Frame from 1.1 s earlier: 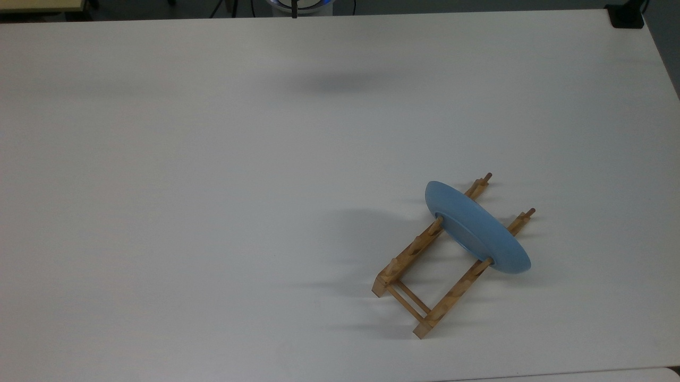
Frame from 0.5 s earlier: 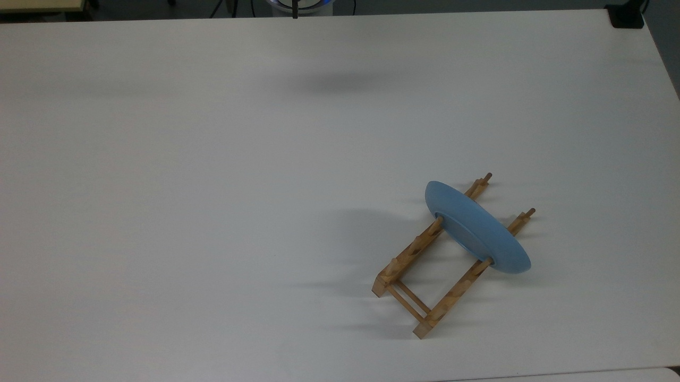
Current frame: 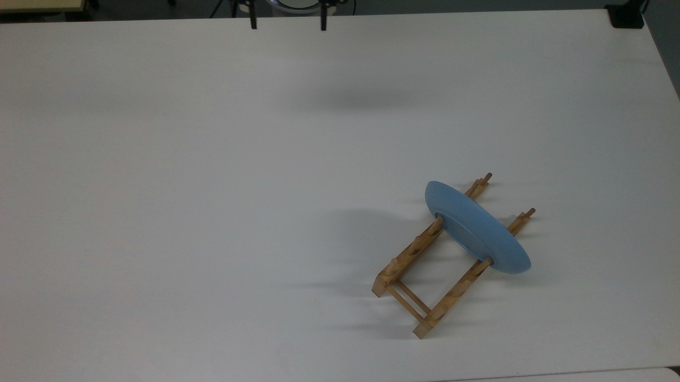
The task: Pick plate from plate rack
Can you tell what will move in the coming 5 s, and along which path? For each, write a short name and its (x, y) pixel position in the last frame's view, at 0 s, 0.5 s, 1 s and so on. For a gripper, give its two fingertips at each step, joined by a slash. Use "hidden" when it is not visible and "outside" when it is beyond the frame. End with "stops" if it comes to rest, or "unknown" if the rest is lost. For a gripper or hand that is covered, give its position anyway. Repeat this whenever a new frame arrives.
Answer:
blue plate: (478, 227) (478, 227) (478, 227) (478, 227) (478, 227) (479, 227) (478, 227) (475, 225) (479, 221) (474, 199) (444, 173)
gripper: (258, 25)/(320, 27) (351, 81)/(410, 90) (400, 142)/(449, 159) (410, 177)/(445, 189) (418, 180)/(441, 189) (436, 183)/(438, 184) (429, 179)/(449, 187) (432, 185)/(436, 186) (431, 181)/(433, 182) (416, 152)/(418, 153) (384, 138)/(386, 139)

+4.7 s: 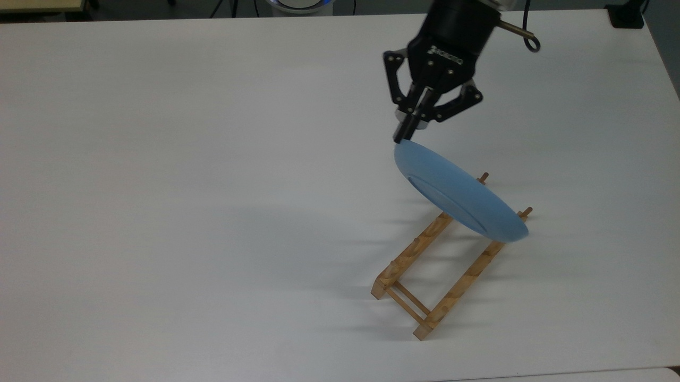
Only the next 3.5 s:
blue plate: (461, 190) (435, 164) (383, 86) (349, 75) (340, 100) (341, 112) stops
gripper: (397, 142)/(399, 143) (372, 133)/(375, 134) (319, 78)/(321, 77) (303, 86)/(305, 84) (305, 128)/(306, 127) (291, 139)/(319, 123) (245, 72)/(301, 75) unknown

